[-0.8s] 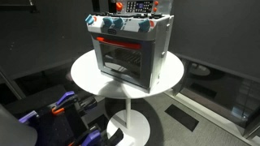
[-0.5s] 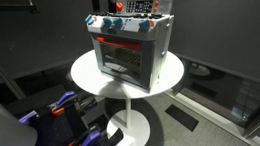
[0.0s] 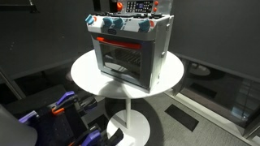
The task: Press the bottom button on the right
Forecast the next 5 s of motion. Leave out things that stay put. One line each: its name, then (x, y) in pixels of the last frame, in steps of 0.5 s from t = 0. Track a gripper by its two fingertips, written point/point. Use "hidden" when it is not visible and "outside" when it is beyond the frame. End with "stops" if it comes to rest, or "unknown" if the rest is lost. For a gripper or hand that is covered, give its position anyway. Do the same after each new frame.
black robot gripper: (97, 11)/(114, 12) outside outside outside outside outside (149, 8)/(165, 9) (150, 10)/(166, 11) stops

